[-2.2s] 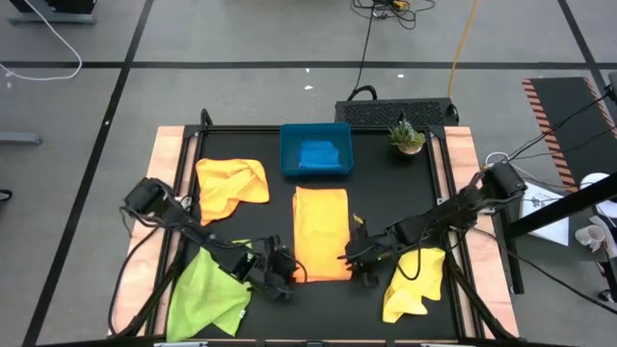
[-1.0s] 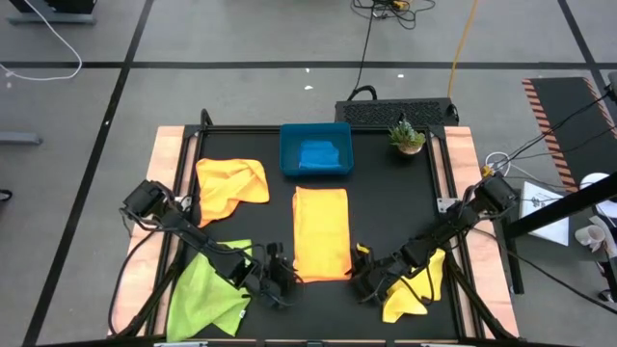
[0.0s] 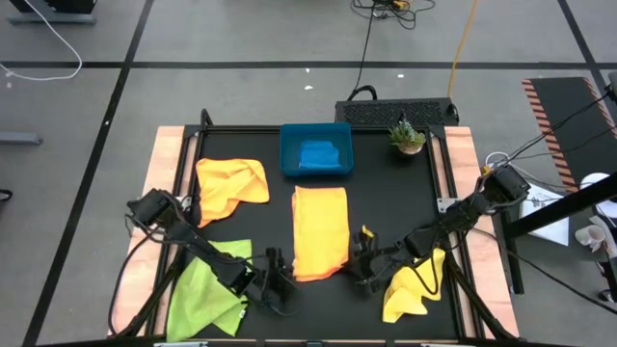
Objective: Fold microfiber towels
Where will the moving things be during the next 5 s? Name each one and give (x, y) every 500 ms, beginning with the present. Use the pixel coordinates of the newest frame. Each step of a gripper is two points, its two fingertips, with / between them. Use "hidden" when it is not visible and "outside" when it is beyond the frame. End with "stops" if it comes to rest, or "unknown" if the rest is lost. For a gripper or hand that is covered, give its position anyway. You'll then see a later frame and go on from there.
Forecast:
orange microfiber towel: (320, 233) (320, 233) (320, 232) (320, 231) (322, 245) (323, 258) (325, 264) (326, 258) (324, 253) stops
left gripper: (295, 273)/(295, 277) (296, 272)/(296, 277) (297, 270)/(296, 275) (299, 267)/(297, 271) (297, 275)/(295, 279) (295, 283)/(294, 287) (298, 275)/(297, 279) (305, 248)/(304, 251) (307, 235)/(306, 240) (308, 236)/(307, 244) (309, 238)/(307, 248)
right gripper: (341, 264)/(343, 267) (336, 258)/(338, 261) (334, 254)/(335, 257) (334, 253)/(335, 254) (340, 261)/(342, 263) (346, 269)/(348, 272) (350, 264)/(352, 267) (351, 244)/(353, 247) (351, 236)/(352, 241) stops

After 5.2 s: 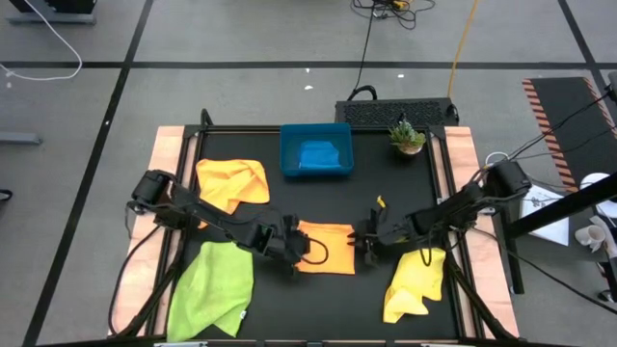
orange microfiber towel: (325, 248) (324, 247) (323, 246) (323, 246) (323, 246) (323, 245) (322, 244) (322, 243) (321, 243) (320, 244) (320, 234)
left gripper: (309, 238)/(308, 250) (317, 240)/(316, 251) (325, 241)/(325, 252) (330, 243)/(332, 253) (327, 246)/(329, 256) (321, 249)/(324, 259) (310, 251)/(315, 263) (301, 254)/(307, 265) (304, 256)/(304, 260) (301, 256)/(300, 260) (296, 245)/(296, 249)
right gripper: (347, 235)/(348, 244) (347, 237)/(348, 246) (347, 240)/(349, 248) (348, 246)/(350, 256) (347, 259)/(351, 269) (347, 264)/(351, 275) (346, 258)/(349, 270) (346, 254)/(348, 265) (344, 257)/(346, 261) (342, 256)/(344, 259) (342, 245)/(344, 248)

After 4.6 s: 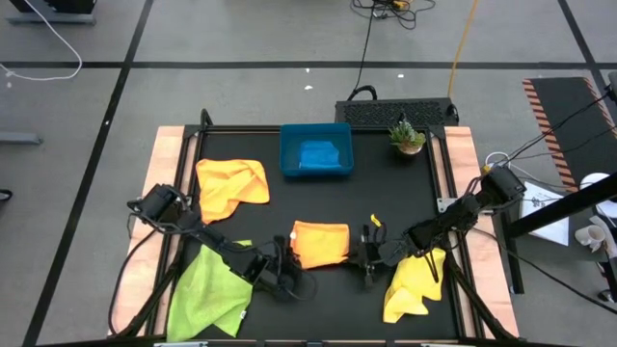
orange microfiber towel: (320, 244) (318, 228) (317, 190) (321, 152) (320, 134) (319, 132) (319, 144) (319, 154) (319, 154) stops
left gripper: (300, 256)/(299, 260) (294, 235)/(293, 239) (291, 185)/(290, 189) (297, 145)/(296, 148) (298, 125)/(297, 129) (300, 125)/(299, 129) (301, 141)/(301, 145) (302, 154)/(303, 161) (305, 144)/(306, 164) stops
right gripper: (342, 255)/(344, 258) (341, 235)/(343, 238) (343, 184)/(345, 187) (347, 144)/(347, 147) (343, 125)/(344, 128) (341, 126)/(342, 129) (340, 142)/(341, 147) (340, 154)/(341, 163) (339, 147)/(340, 157) (335, 154)/(335, 157) (335, 154)/(336, 156)

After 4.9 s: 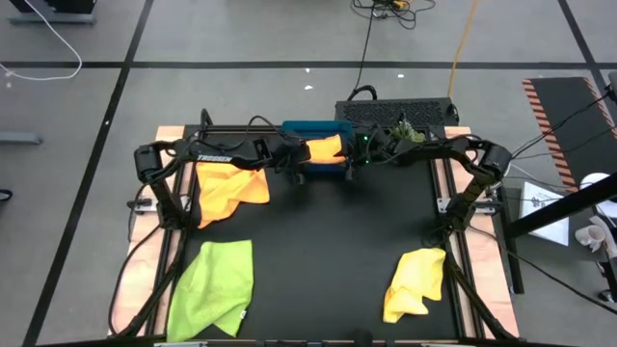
orange microfiber towel: (321, 149) (321, 150) (320, 151) (320, 151) (320, 151) (320, 151) (321, 148) (323, 148) (323, 150) (324, 147) (325, 127)
left gripper: (307, 144)/(309, 161) (306, 145)/(308, 160) (305, 147)/(306, 159) (305, 148)/(305, 157) (304, 150)/(304, 155) (303, 150)/(303, 154) (303, 148)/(303, 152) (303, 147)/(303, 150) (303, 147)/(303, 150) (305, 143)/(305, 147) (303, 118)/(302, 121)
right gripper: (335, 153)/(335, 156) (335, 155)/(336, 158) (335, 157)/(336, 160) (335, 158)/(336, 161) (336, 158)/(337, 161) (339, 158)/(340, 161) (340, 154)/(341, 157) (342, 155)/(343, 158) (342, 154)/(343, 157) (341, 146)/(342, 148) (345, 120)/(346, 123)

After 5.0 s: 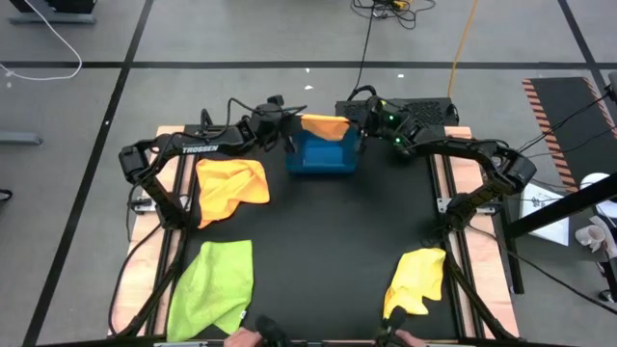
orange microfiber towel: (325, 127) (324, 128) (325, 125) (327, 136) (327, 146) (328, 151) stops
left gripper: (303, 118)/(302, 121) (303, 118)/(302, 121) (304, 118)/(303, 121) (307, 133)/(306, 137) (308, 146)/(308, 150) (308, 150)/(307, 155) (308, 146)/(306, 158) (308, 142)/(304, 160) (294, 158)/(292, 169) (289, 191)/(290, 199) (288, 205)/(290, 212)
right gripper: (345, 120)/(346, 123) (346, 120)/(347, 122) (346, 116)/(347, 119) (348, 132)/(349, 135) (348, 152)/(349, 155) (345, 155)/(346, 158) (343, 153)/(343, 159) (341, 151)/(341, 159) (352, 155)/(351, 168) (357, 194)/(357, 205) (358, 211)/(359, 221)

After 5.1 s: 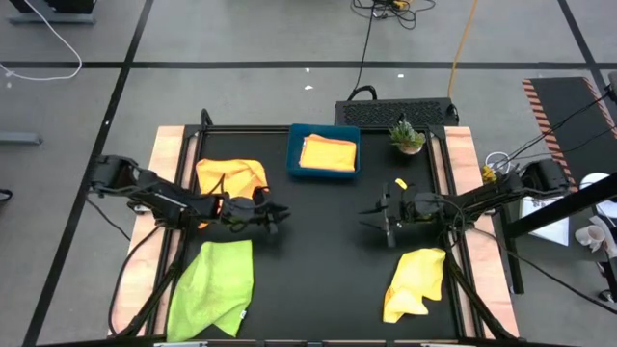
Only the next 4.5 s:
left gripper: (288, 207)/(290, 214) (291, 203)/(293, 210) (294, 200)/(295, 206) (295, 196)/(297, 202) (296, 197)/(298, 204) stops
right gripper: (359, 213)/(360, 223) (357, 210)/(359, 221) (366, 229)/(372, 239) (391, 272)/(404, 276) (402, 290)/(418, 293) (407, 295)/(417, 297) (406, 290)/(413, 291) (403, 283)/(421, 289) (404, 286)/(422, 293) (405, 286)/(422, 294)

